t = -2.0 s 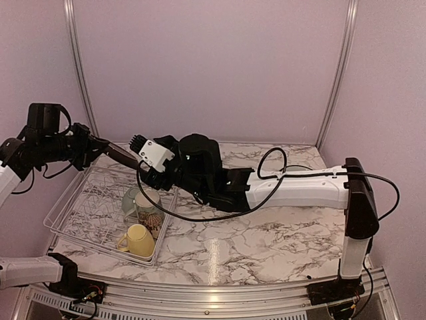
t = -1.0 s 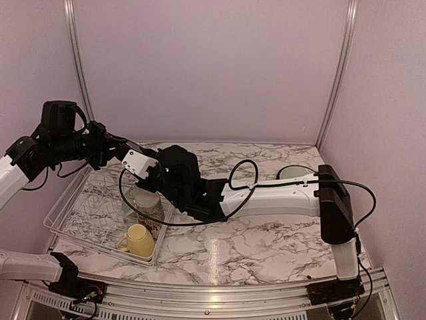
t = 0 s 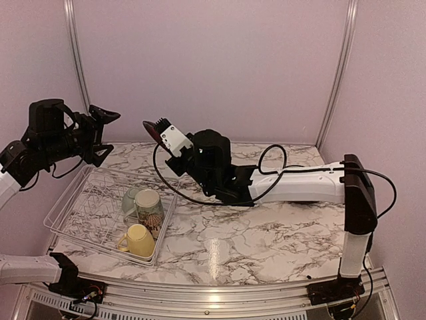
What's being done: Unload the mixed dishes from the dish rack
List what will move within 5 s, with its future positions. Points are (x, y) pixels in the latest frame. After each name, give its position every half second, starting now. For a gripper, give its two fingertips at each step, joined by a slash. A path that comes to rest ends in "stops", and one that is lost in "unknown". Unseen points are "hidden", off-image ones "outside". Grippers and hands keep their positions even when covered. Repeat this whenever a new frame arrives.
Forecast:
red floral plate: (160, 137) (255, 133) (300, 165) (305, 172) (302, 178) (302, 182) (306, 185) stops
robot's left gripper: (112, 146)/(119, 115) (90, 136)/(99, 107) (101, 139)/(114, 114) (110, 144)/(124, 121) (112, 145)/(126, 122) (117, 152)/(131, 130) (118, 153)/(132, 132) (123, 163)/(137, 143) (124, 181)/(144, 167) (125, 182)/(154, 177) (130, 191)/(160, 195)
robot's right gripper: (171, 139)/(174, 137) (260, 133)/(262, 134) (307, 166)/(308, 168) (310, 175)/(311, 177) (306, 179)/(307, 182) (304, 179)/(310, 189) (312, 175)/(325, 188) (312, 173)/(328, 184) (279, 159)/(298, 163) (263, 156)/(282, 158) (263, 154)/(282, 156)

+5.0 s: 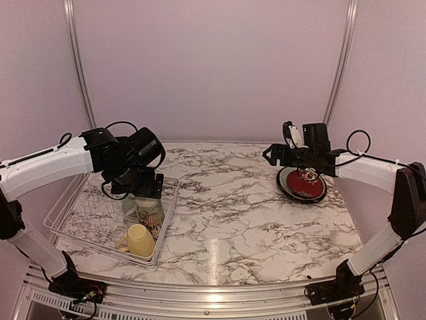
tall coral-patterned mug: (150, 213) (150, 213) (150, 214) (147, 206) (149, 178) (171, 158) (192, 150) (209, 150) (237, 154) (290, 196) (307, 210)
robot's left gripper: (129, 190)/(159, 193) (133, 198)/(162, 203) (139, 201)/(163, 206) (133, 193)/(157, 198) (125, 161)/(150, 159) (147, 153)/(164, 140) (174, 148)/(181, 130) (186, 148)/(189, 128) (159, 147)/(170, 128) (136, 135)/(155, 120) (130, 138)/(149, 125)
robot's right gripper: (263, 154)/(282, 156) (263, 154)/(281, 156) (262, 152)/(281, 153) (256, 151)/(274, 152) (242, 149)/(258, 152) (219, 144)/(226, 152) (209, 142)/(209, 150) (210, 139)/(210, 140) (244, 142)/(244, 143) (284, 200)/(287, 200) (297, 213)/(300, 213)

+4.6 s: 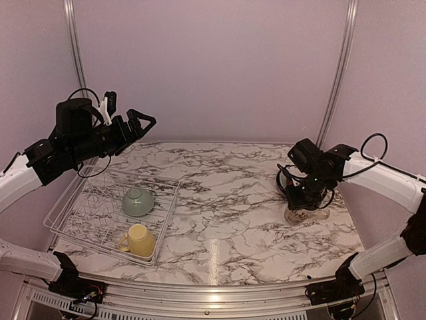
yellow mug: (139, 241) (139, 241) (139, 241) (139, 241) (139, 241) (139, 241) (139, 241) (139, 240) (138, 239) (135, 222) (137, 177)
robot's left gripper: (136, 135)/(154, 121) (129, 140)/(148, 127) (124, 158)/(147, 150) (122, 178)/(146, 173) (120, 214)/(148, 222) (124, 225)/(150, 238) (128, 232)/(149, 245) (130, 234)/(149, 246) (128, 230)/(147, 243) (124, 214)/(144, 225) (121, 171)/(143, 175)
robot's right gripper: (289, 207)/(292, 207) (296, 214)/(299, 213) (295, 210)/(306, 208) (291, 174)/(309, 172) (263, 159)/(280, 154) (262, 160)/(278, 155) (262, 164)/(278, 159) (262, 164)/(278, 158) (261, 164)/(278, 158) (252, 154)/(268, 149) (235, 146)/(248, 144)

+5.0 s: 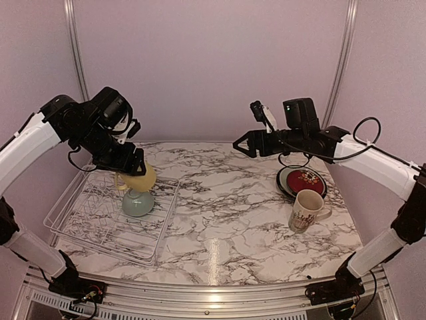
yellow mug: (137, 175) (164, 152) (181, 150) (190, 148) (199, 154) (250, 202) (285, 237) (298, 243) stops
robot's left gripper: (122, 169)/(144, 172) (148, 151)/(166, 146) (168, 154)/(180, 142) (180, 154)/(185, 140) (181, 158)/(186, 141) (151, 152)/(166, 140) (146, 152)/(161, 140) (143, 151)/(158, 138) (145, 154)/(161, 141) (125, 166)/(147, 157) (119, 184)/(144, 181)
robot's right gripper: (233, 146)/(247, 144) (220, 132)/(227, 136) (206, 133)/(206, 143) (198, 135)/(195, 140) (202, 141)/(202, 142) (241, 198)/(242, 198) (285, 239)/(286, 238) (286, 244)/(287, 244) (283, 245)/(295, 242) (277, 219)/(299, 213) (252, 179)/(272, 173)

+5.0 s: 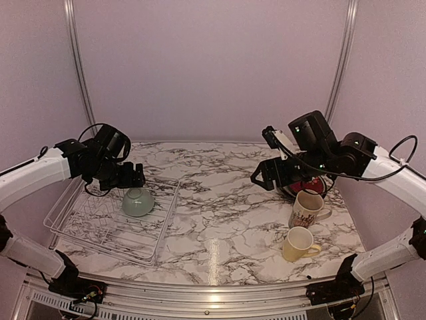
pale green bowl: (138, 202) (138, 202) (138, 202) (138, 202) (138, 202) (139, 196) (138, 180) (139, 163) (154, 154) (182, 158) (204, 161)
robot's left gripper: (119, 184)/(144, 181) (122, 191)/(147, 192) (126, 195)/(146, 196) (126, 194)/(145, 195) (129, 192)/(143, 193) (128, 190)/(143, 191) (122, 175)/(137, 173) (120, 153)/(134, 149) (132, 146)/(144, 139) (138, 154)/(150, 143) (118, 149)/(137, 136)
robot's right gripper: (252, 179)/(272, 173) (222, 172)/(238, 167) (219, 173)/(235, 168) (218, 176)/(234, 170) (217, 177)/(233, 171) (217, 178)/(233, 173) (200, 164)/(214, 164) (165, 155)/(172, 165) (152, 142)/(152, 148) (162, 150)/(162, 151) (211, 157)/(212, 157)

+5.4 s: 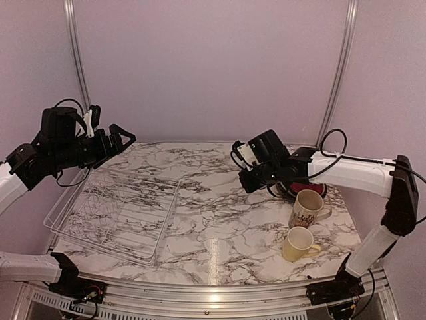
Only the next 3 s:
robot's left gripper: (115, 151)/(134, 138) (110, 152)/(130, 139) (103, 153)/(124, 141) (103, 154)/(123, 142) (101, 150)/(122, 138) (86, 132)/(105, 119) (51, 116)/(64, 101)
robot's right gripper: (241, 179)/(243, 178) (247, 196)/(249, 195) (256, 195)/(257, 194) (256, 200)/(258, 198) (249, 189)/(264, 178) (279, 134)/(306, 127) (349, 102)/(371, 106)

